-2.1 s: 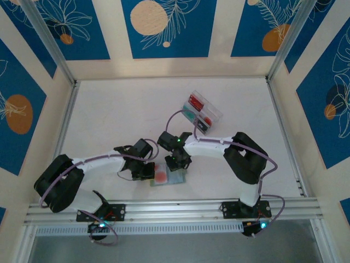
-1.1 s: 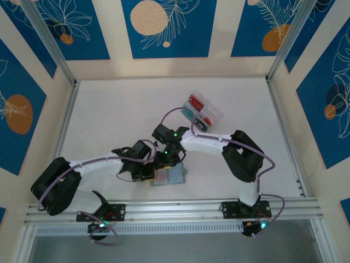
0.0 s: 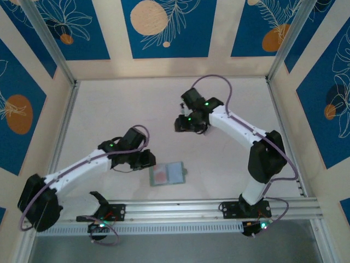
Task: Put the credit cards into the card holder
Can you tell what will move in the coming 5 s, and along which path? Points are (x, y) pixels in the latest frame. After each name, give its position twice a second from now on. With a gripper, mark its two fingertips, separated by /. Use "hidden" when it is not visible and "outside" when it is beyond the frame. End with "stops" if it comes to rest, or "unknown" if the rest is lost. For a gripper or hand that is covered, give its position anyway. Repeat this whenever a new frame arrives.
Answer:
robot's left gripper: (152, 165)/(155, 164) (159, 166)/(162, 166) (157, 171)/(159, 171) stops
robot's right gripper: (178, 130)/(186, 130) (204, 114)/(215, 112) (207, 118)/(216, 115) (210, 113)/(215, 111) (211, 112)/(212, 111) (208, 114)/(212, 112) (207, 114)/(212, 112) (208, 113)/(211, 111) (209, 112)/(211, 110) (207, 110)/(208, 110) (206, 108)/(206, 108)

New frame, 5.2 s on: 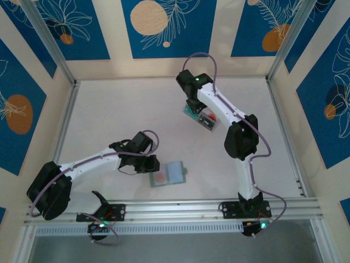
white and red credit card: hidden hidden hidden (171, 161) (170, 166) (169, 168) (168, 170) (168, 174) (167, 175) (161, 175) (158, 176)
robot's left gripper: (156, 170)/(158, 170) (157, 173)/(159, 172) (157, 174)/(158, 174) (155, 174)/(156, 174) (155, 174)/(156, 174) (155, 174)/(156, 174) (155, 174)/(156, 174) (155, 174)/(156, 174) (155, 174)/(156, 174) (154, 175)/(155, 175) (149, 175)/(149, 175)
robot's right gripper: (204, 106)/(204, 106) (197, 128)/(197, 127) (184, 152)/(184, 152) (175, 158)/(176, 158) (174, 163)/(174, 163) (173, 164)/(173, 164) (172, 167)/(172, 167) (172, 171)/(173, 171) (171, 172)/(172, 172) (164, 173)/(164, 173) (164, 172)/(164, 172)

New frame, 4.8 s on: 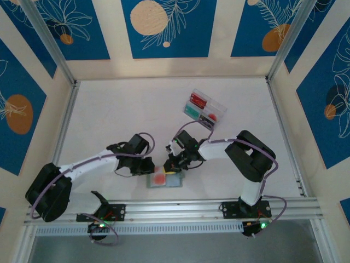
green card holder wallet: (165, 176) (165, 175) (165, 175) (166, 175) (166, 175) (169, 173) stops
robot's left gripper: (151, 172)/(153, 171) (148, 179)/(148, 179) (149, 179)/(149, 178) (149, 179)/(149, 179) (149, 179)/(150, 179) (160, 176)/(160, 176) (152, 176)/(154, 175) (137, 177)/(139, 176) (155, 163)/(158, 162) (163, 170)/(165, 169) (161, 174)/(162, 174)
robot's right gripper: (164, 173)/(164, 173) (161, 172)/(162, 172) (160, 171)/(163, 172) (163, 168)/(172, 167) (180, 172)/(189, 170) (175, 166)/(175, 166) (161, 168)/(162, 168) (145, 160)/(157, 159) (171, 153)/(176, 154) (174, 164)/(183, 166) (170, 170)/(178, 172)

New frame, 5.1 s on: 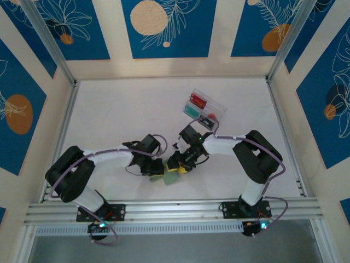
green card holder wallet: (170, 172) (183, 166) (194, 162) (182, 165) stops
robot's left gripper: (161, 174)/(162, 174) (151, 166)/(155, 164) (146, 167)/(150, 166) (144, 165)/(148, 164) (168, 164)/(173, 164) (174, 165)/(178, 165) (174, 165)/(179, 165) (174, 165)/(178, 165) stops
robot's right gripper: (168, 171)/(176, 172) (188, 151)/(189, 151) (193, 164)/(196, 163) (167, 155)/(174, 153) (194, 157)/(201, 158) (194, 161)/(199, 162) (195, 162)/(197, 162) (195, 162)/(197, 163) (194, 163)/(195, 163) (189, 164)/(189, 164) (186, 164)/(186, 164)

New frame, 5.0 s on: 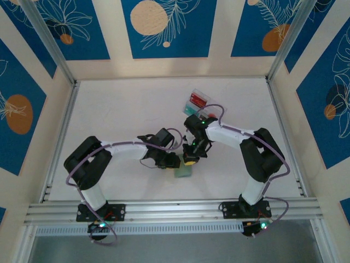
robot's left gripper: (175, 168)/(179, 168) (175, 168)/(180, 168) (176, 168)/(180, 168) (176, 168)/(180, 168) (176, 168)/(180, 168) (176, 168)/(180, 168) (176, 168)/(180, 168) (174, 166)/(178, 166) (147, 145)/(160, 144) (121, 123)/(141, 122) (101, 123)/(122, 121)
robot's right gripper: (186, 164)/(186, 164) (186, 164)/(186, 164) (185, 163)/(185, 163) (187, 162)/(187, 162) (187, 163)/(187, 163) (186, 163)/(186, 163) (186, 164)/(186, 164) (184, 162)/(185, 162) (171, 146)/(185, 145) (199, 116)/(220, 115) (223, 125)/(243, 126)

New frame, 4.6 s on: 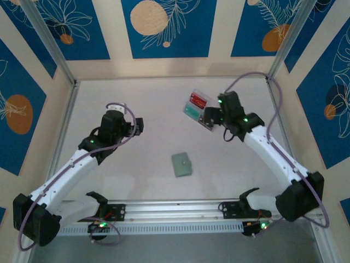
robot's left gripper: (117, 121)/(138, 120) (100, 122)/(121, 119) (95, 126)/(116, 124) (96, 130)/(116, 128) (101, 127)/(120, 127) (102, 125)/(121, 125) (102, 125)/(121, 125) (101, 127)/(121, 126) (104, 124)/(124, 125) stops
robot's right gripper: (209, 113)/(230, 114) (223, 127)/(242, 127) (229, 127)/(248, 128) (226, 123)/(243, 124) (218, 122)/(235, 120) stops

